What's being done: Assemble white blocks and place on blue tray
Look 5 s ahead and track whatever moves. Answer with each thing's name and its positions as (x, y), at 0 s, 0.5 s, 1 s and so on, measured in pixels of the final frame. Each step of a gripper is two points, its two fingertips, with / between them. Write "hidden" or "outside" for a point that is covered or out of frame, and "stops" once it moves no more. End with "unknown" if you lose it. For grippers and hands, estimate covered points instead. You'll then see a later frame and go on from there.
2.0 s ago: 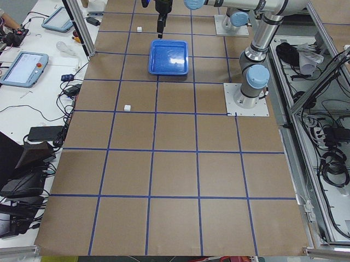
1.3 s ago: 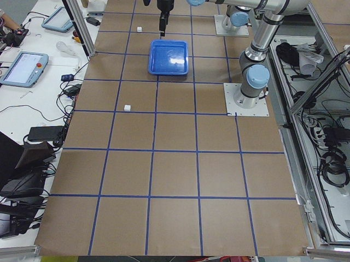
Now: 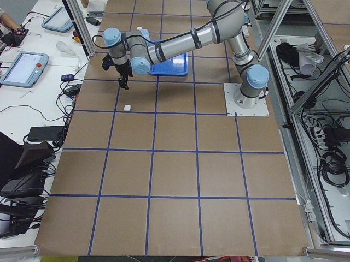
white block: (127, 108) (127, 108) (127, 108) (130, 98) (133, 88) (143, 78) (155, 68) (168, 59) (169, 59) (169, 60) (168, 62)
robot's left gripper: (128, 89)/(132, 77) (125, 107)/(129, 96) (126, 111)/(129, 101) (127, 109)/(128, 105) (130, 96)/(132, 92) (144, 76)/(146, 72) (158, 60)/(159, 56) (168, 58)/(168, 55) (173, 57)/(173, 54) (169, 62)/(169, 58) (168, 63)/(168, 59)
robot's right gripper: outside outside outside outside outside (153, 4)/outside (155, 11)/(145, 9) (153, 14)/(142, 13) (150, 19)/(140, 18) (148, 20)/(137, 19) (146, 25)/(135, 24)

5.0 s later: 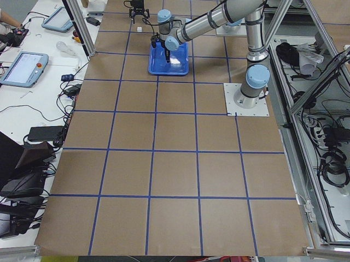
white block: (139, 29) (139, 29) (139, 29) (140, 29) (140, 29) (140, 28) (145, 28) (149, 27) hidden hidden hidden
robot's left gripper: (168, 63)/(168, 59) (168, 62)/(168, 59) (168, 64)/(168, 58) (168, 63)/(167, 57) (163, 65)/(164, 58) (167, 68)/(167, 68) (168, 65)/(168, 65) stops
robot's right gripper: (146, 25)/(135, 24) (146, 27)/(135, 27) (146, 28)/(136, 28) (145, 29)/(136, 29) (145, 29)/(136, 29) (144, 30)/(139, 30) (145, 26)/(140, 27) (150, 28)/(145, 28) (161, 34)/(157, 34) (166, 42)/(162, 41) (168, 48)/(163, 47)

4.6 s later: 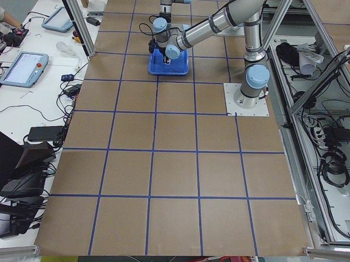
robot's right gripper: (167, 43)/(162, 42) (168, 48)/(163, 48) (170, 53)/(165, 52) (170, 55)/(165, 55) (171, 57)/(166, 57) (171, 58)/(166, 57) (171, 58)/(166, 57) (170, 58)/(166, 57) (170, 58)/(166, 58) (171, 59)/(167, 59) (173, 58)/(163, 57)

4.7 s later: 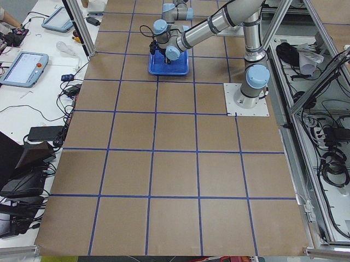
robot's right gripper: (172, 59)/(166, 59) (173, 55)/(161, 54) (172, 45)/(162, 42) (168, 33)/(163, 29) (165, 20)/(164, 15) (169, 4)/outside outside outside outside outside outside

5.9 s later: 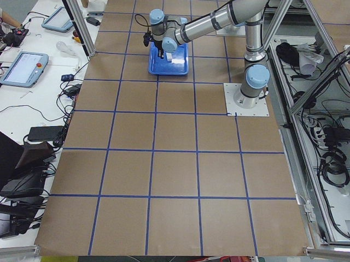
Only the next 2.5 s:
robot's left gripper: (162, 59)/(162, 59) (161, 59)/(161, 59) (164, 50)/(164, 50) (167, 43)/(168, 41) (165, 44)/(167, 34) (164, 43)/(167, 33)

